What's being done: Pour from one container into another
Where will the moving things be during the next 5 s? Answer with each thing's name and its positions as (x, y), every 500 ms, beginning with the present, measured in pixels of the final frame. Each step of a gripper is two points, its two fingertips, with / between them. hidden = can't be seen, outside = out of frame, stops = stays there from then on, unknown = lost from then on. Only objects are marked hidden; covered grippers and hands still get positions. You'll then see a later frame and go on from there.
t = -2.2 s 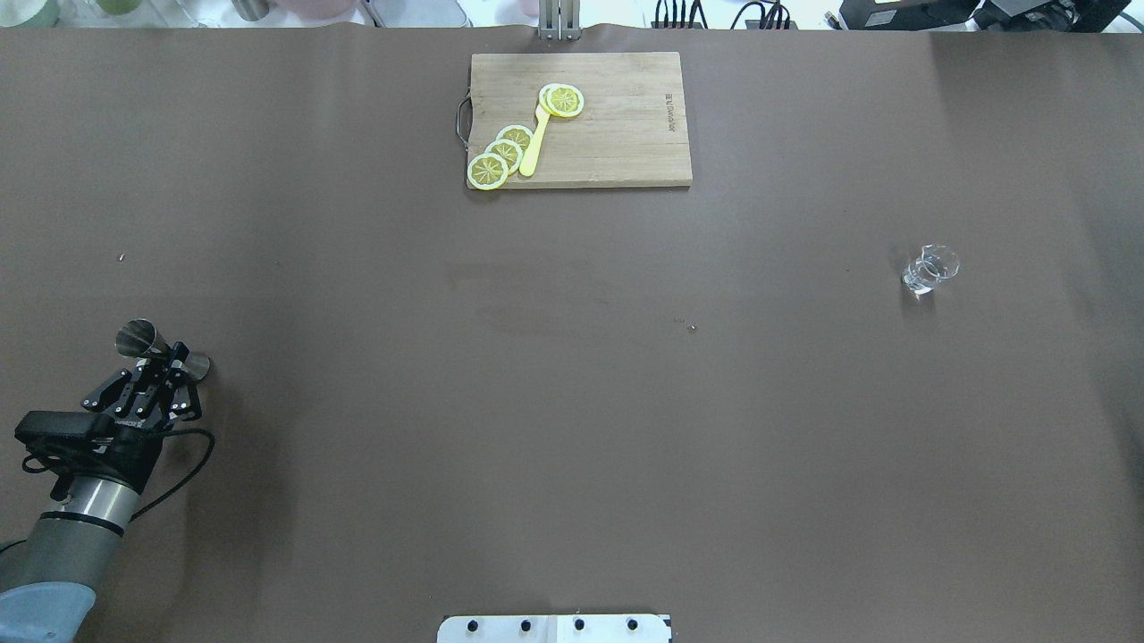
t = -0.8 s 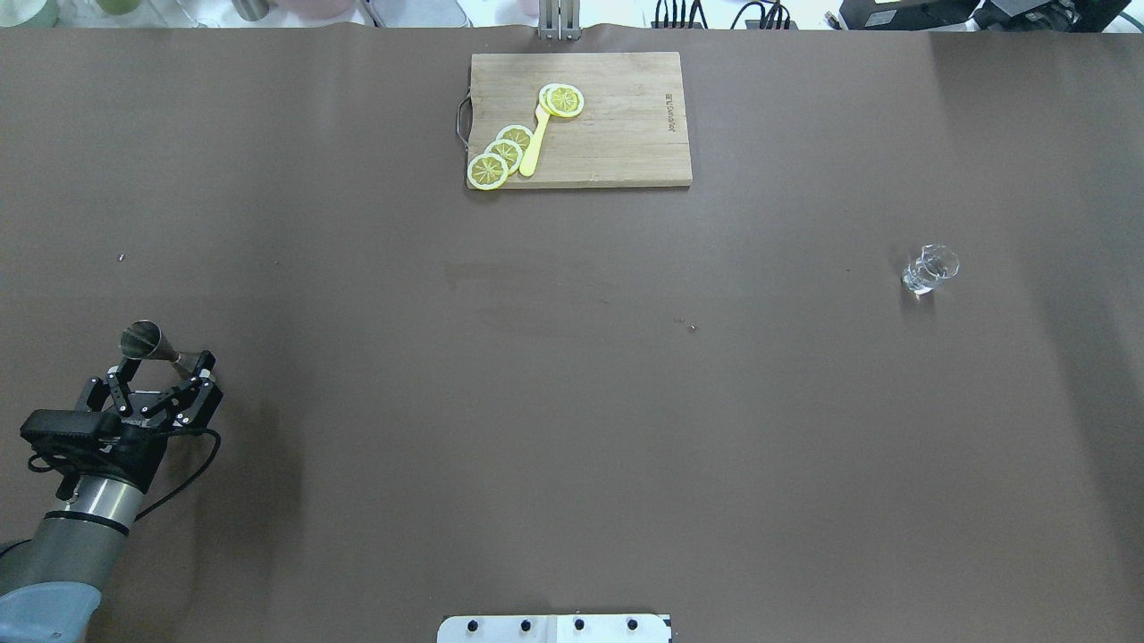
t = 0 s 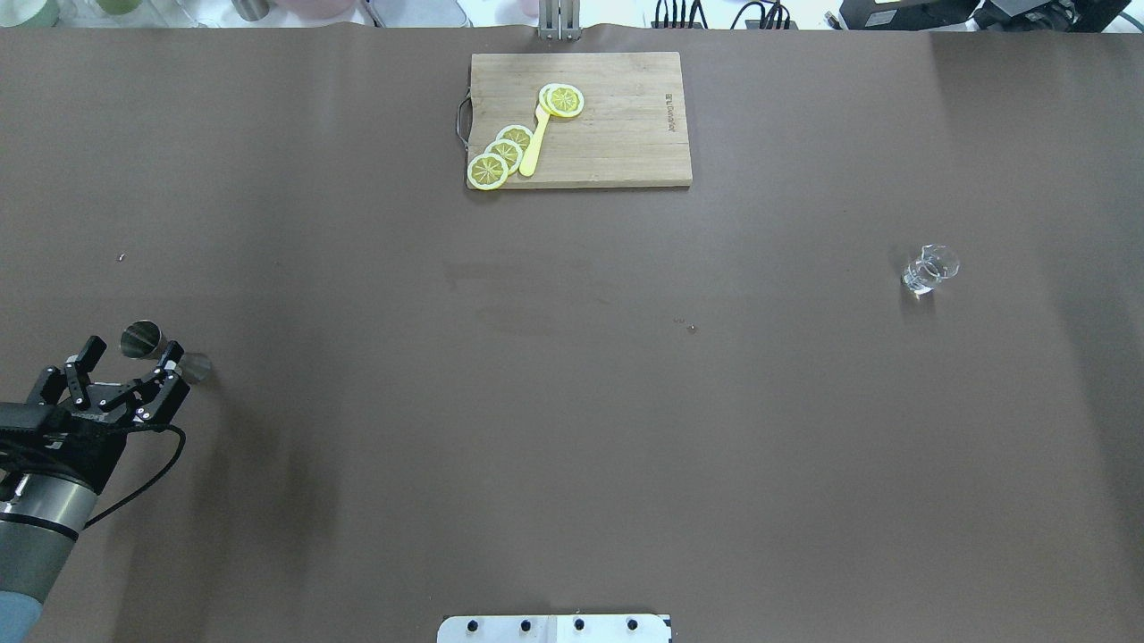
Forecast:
robot's left gripper: (107, 339)/(179, 344) (77, 324)/(156, 333) (92, 307)/(174, 325) (150, 280)/(232, 303) (230, 232)/(310, 256) (272, 194)/(349, 220) (285, 182)/(359, 206) (238, 192)/(313, 219) (155, 173)/(236, 205) (142, 163)/(223, 188) (66, 138)/(146, 160)

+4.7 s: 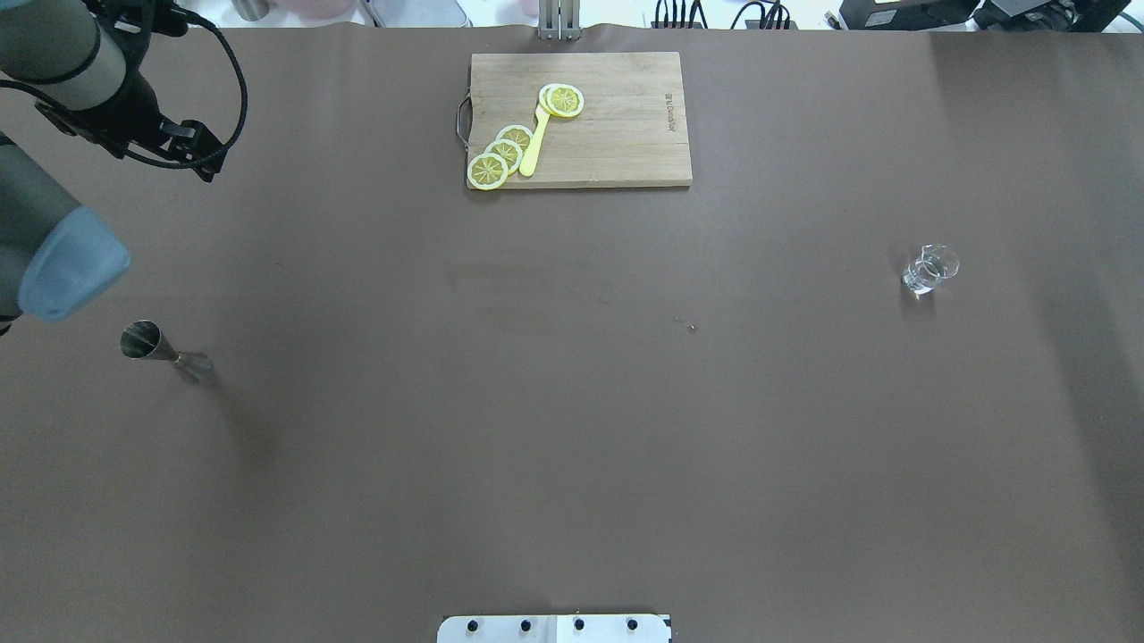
robot's left gripper: (133, 156)/(213, 178) (14, 141)/(94, 162) outside outside outside outside outside stops

